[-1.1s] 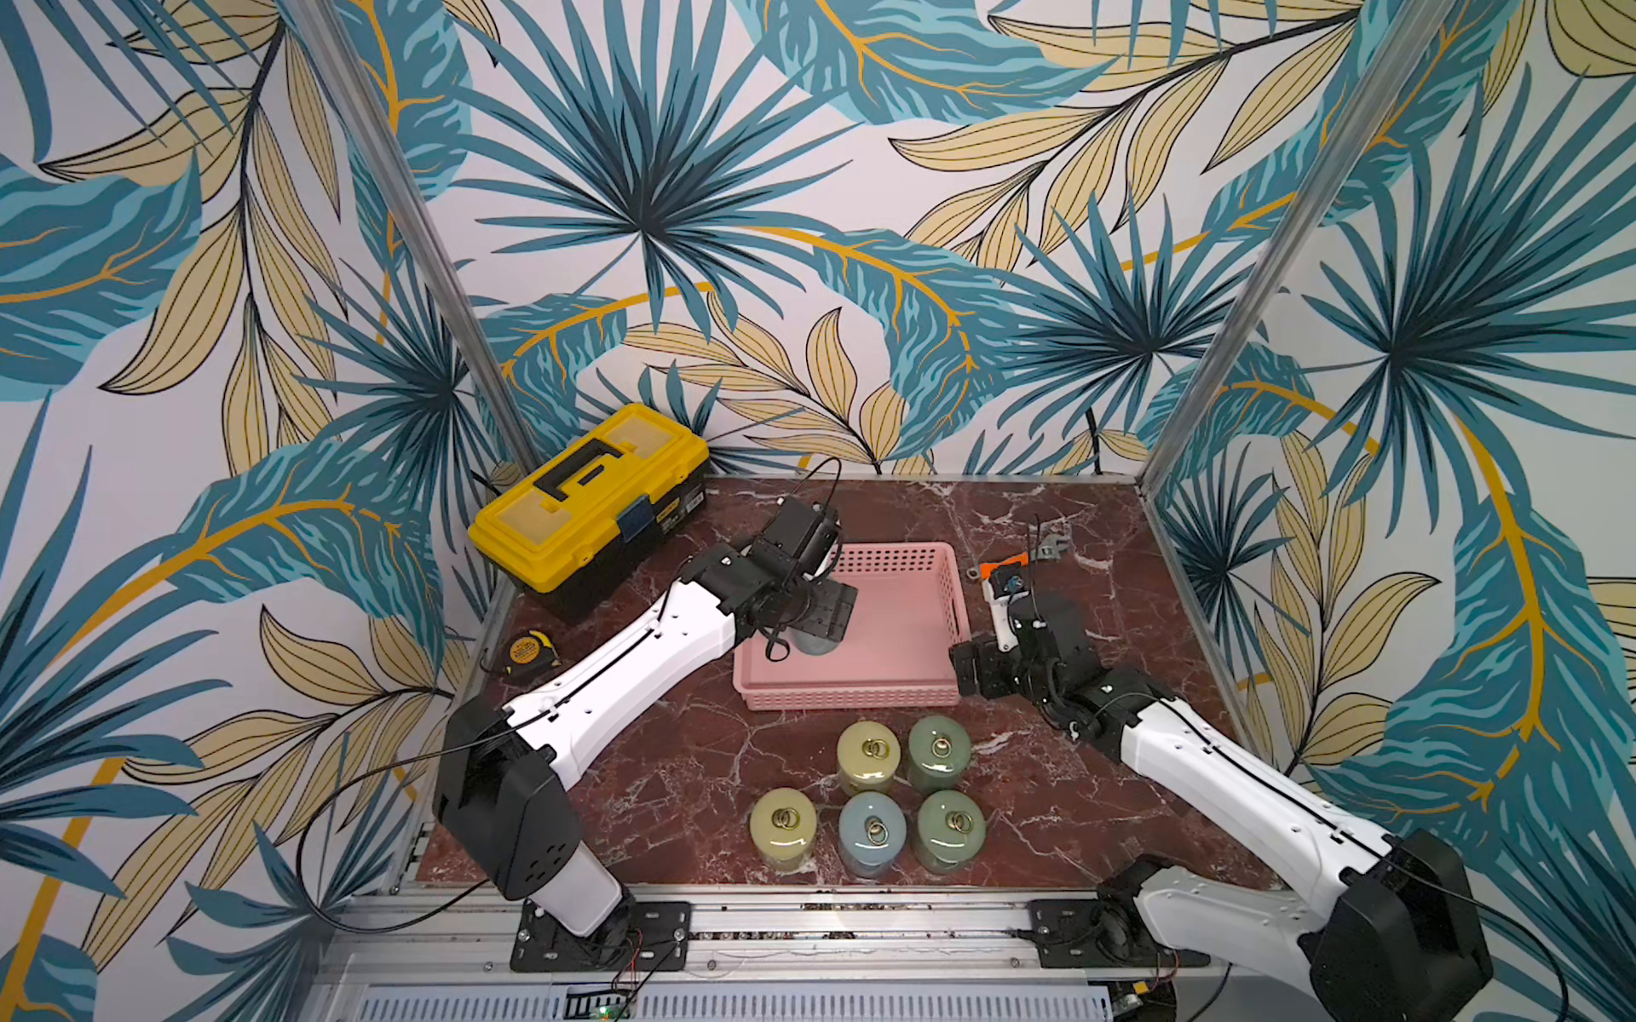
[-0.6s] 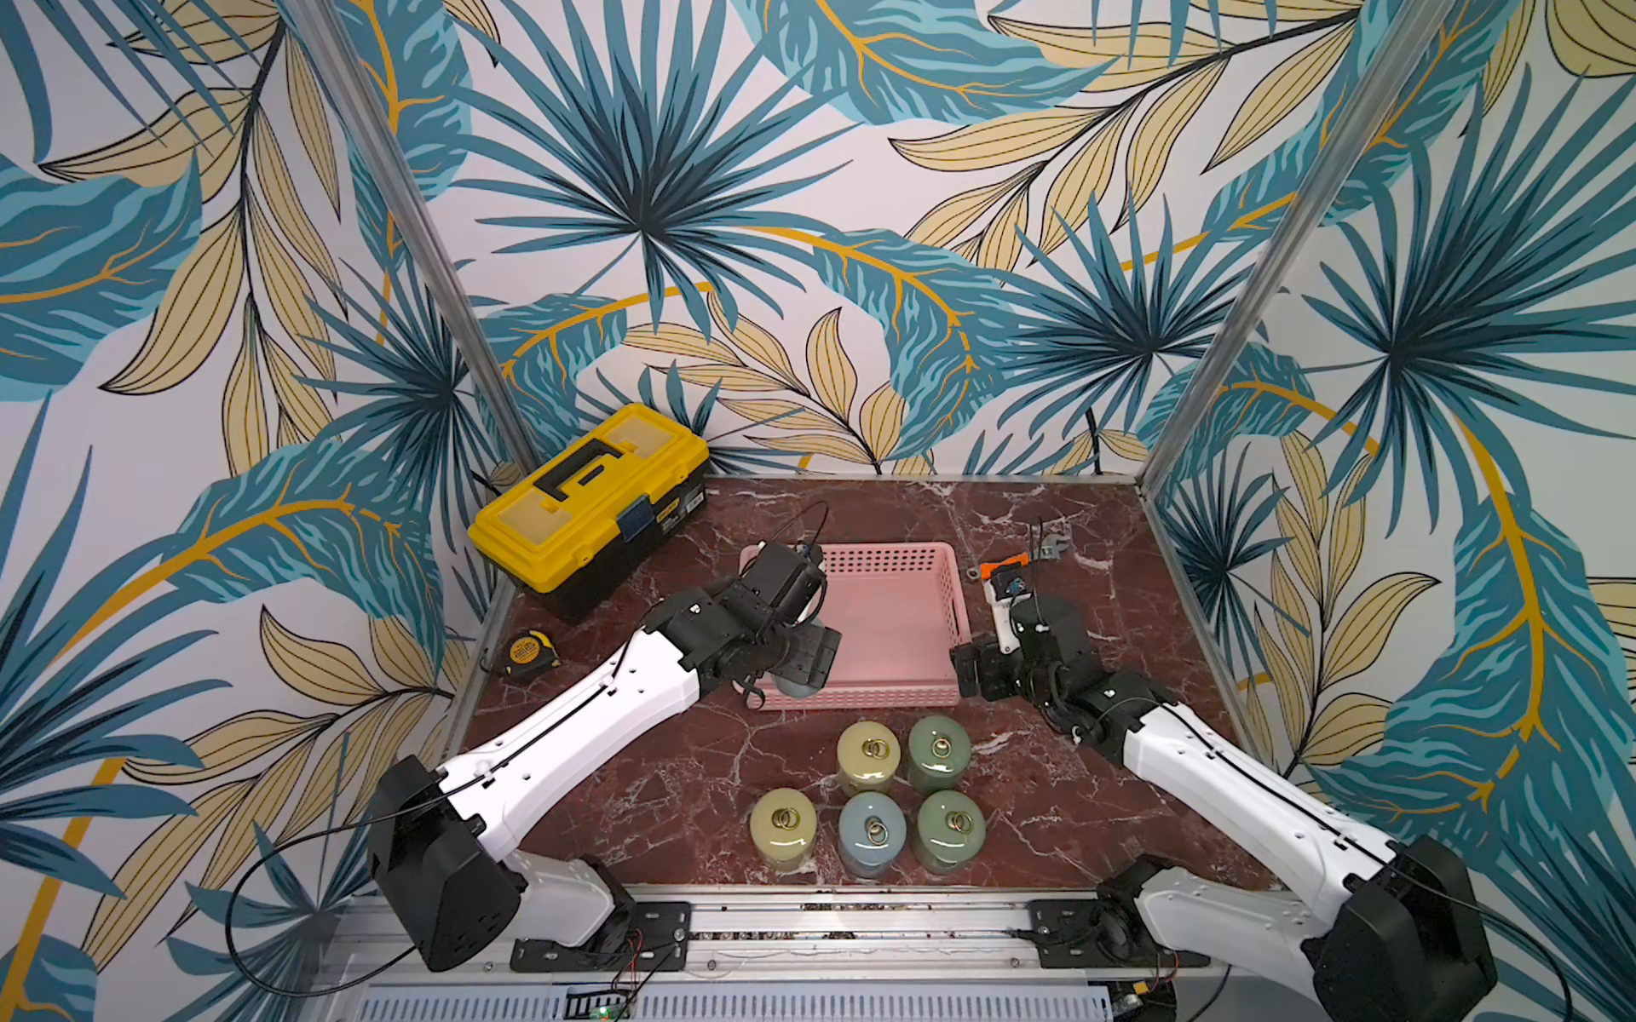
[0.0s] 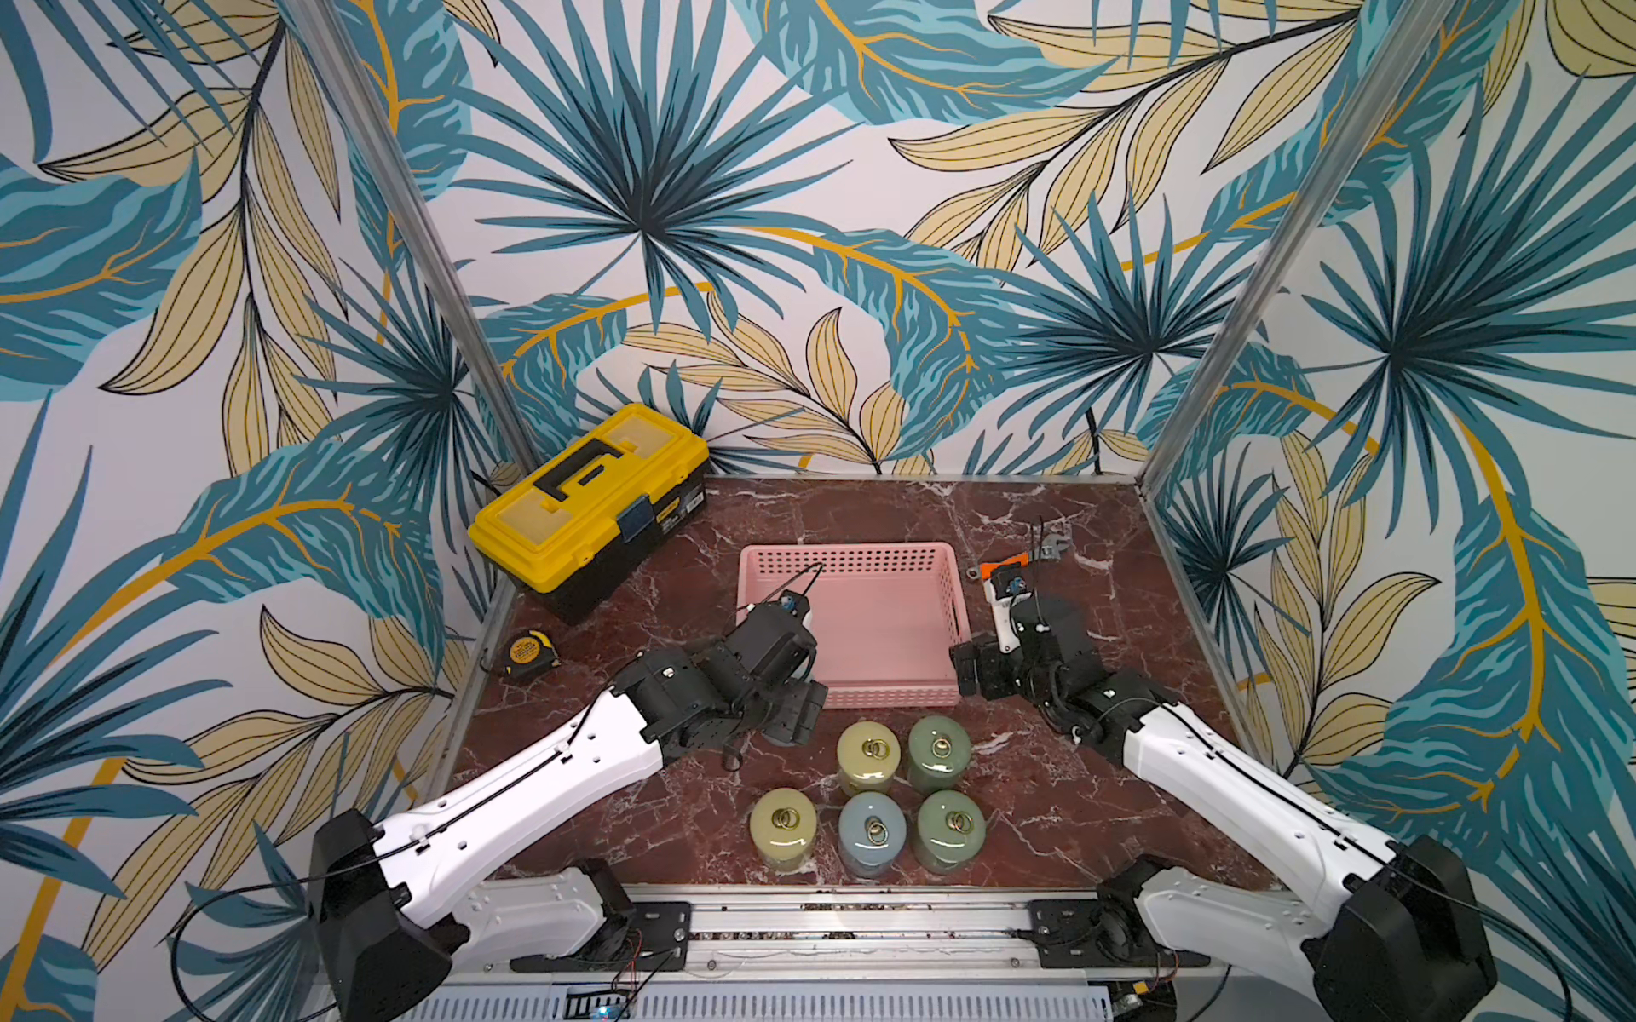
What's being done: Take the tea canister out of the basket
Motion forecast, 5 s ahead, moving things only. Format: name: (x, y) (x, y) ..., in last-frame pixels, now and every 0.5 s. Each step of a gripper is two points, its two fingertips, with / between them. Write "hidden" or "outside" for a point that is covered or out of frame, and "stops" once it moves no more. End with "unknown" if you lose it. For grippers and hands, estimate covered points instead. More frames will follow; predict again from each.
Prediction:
blue-grey tea canister: (782, 715) (787, 733) (790, 742) stops
left gripper: (800, 741)/(762, 708) (808, 761)/(769, 723) (813, 768)/(773, 729) (815, 772)/(774, 734) (815, 774)/(774, 736) (815, 774)/(774, 736) (823, 774)/(771, 732) (826, 771)/(769, 728) (824, 744)/(768, 706) (778, 703)/(769, 647) (732, 668)/(731, 628)
right gripper: (964, 690)/(953, 652) (964, 690)/(953, 652) (964, 690)/(953, 652) (964, 690)/(953, 652) (964, 690)/(953, 652) (964, 690)/(953, 652) (964, 690)/(953, 652) (964, 690)/(953, 650) (968, 688)/(957, 645) (983, 689)/(975, 644) (1003, 688)/(1001, 650)

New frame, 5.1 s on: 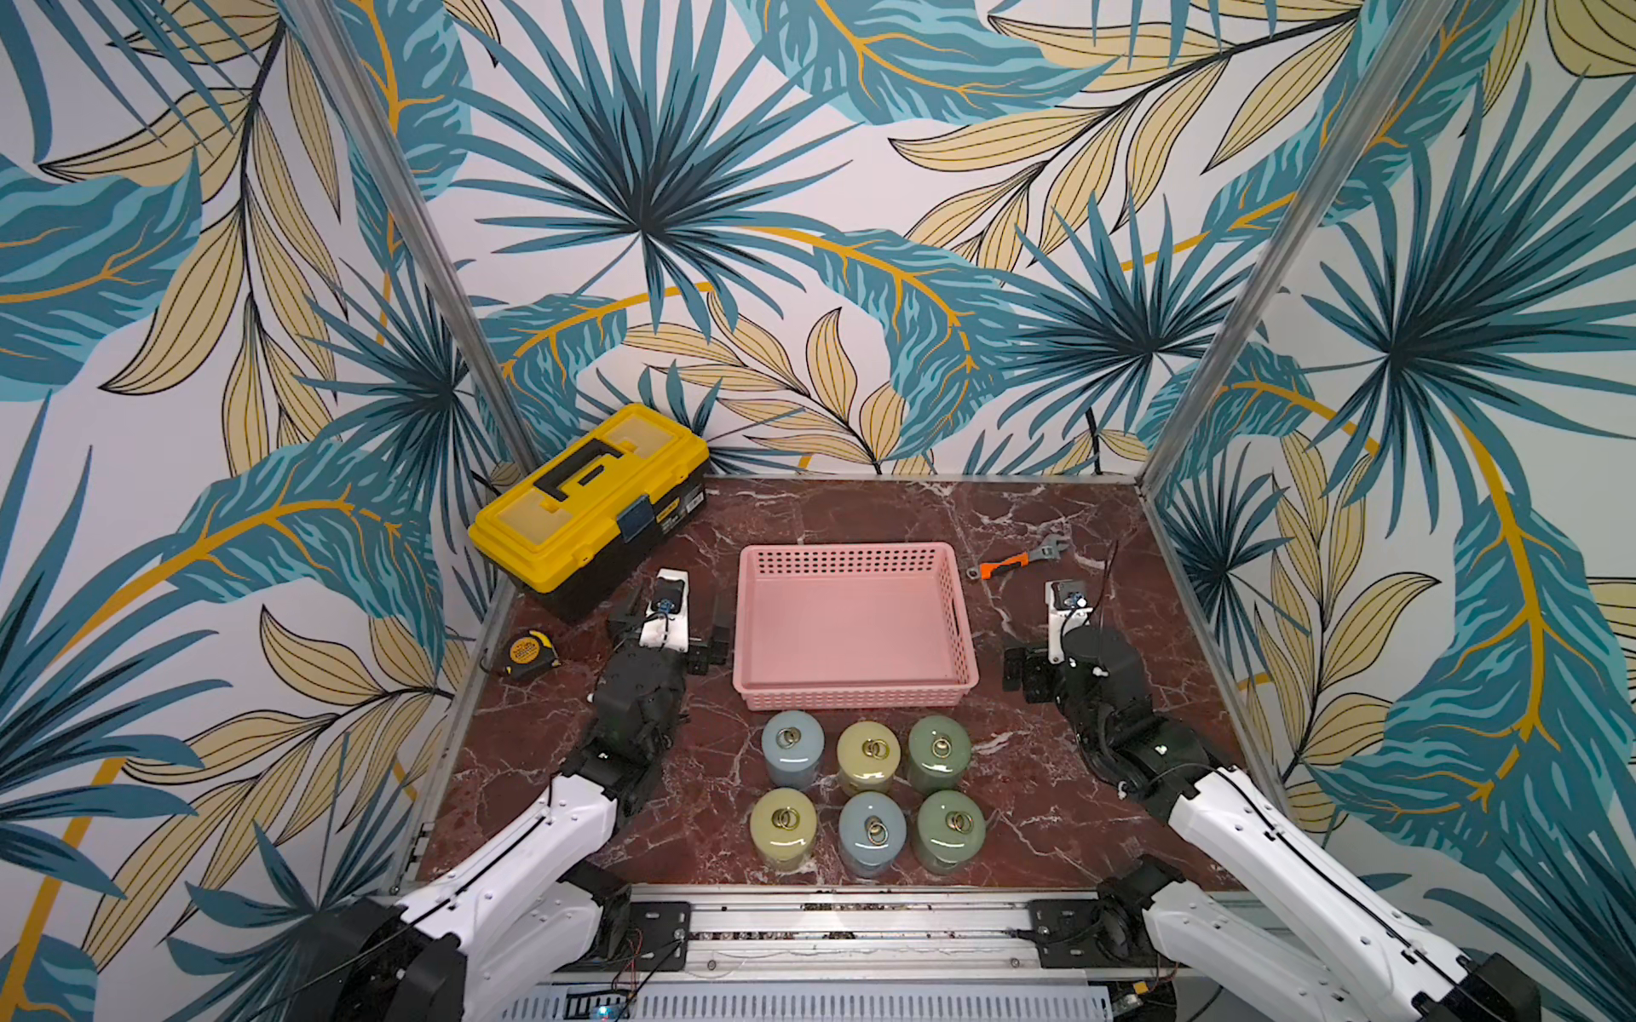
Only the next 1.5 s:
left gripper: (723, 662)/(721, 626) (681, 657)/(676, 622) stops
right gripper: (1007, 687)/(1007, 652) (1026, 675)/(1031, 641) (1034, 662)/(1039, 629) (1028, 660)/(1033, 622)

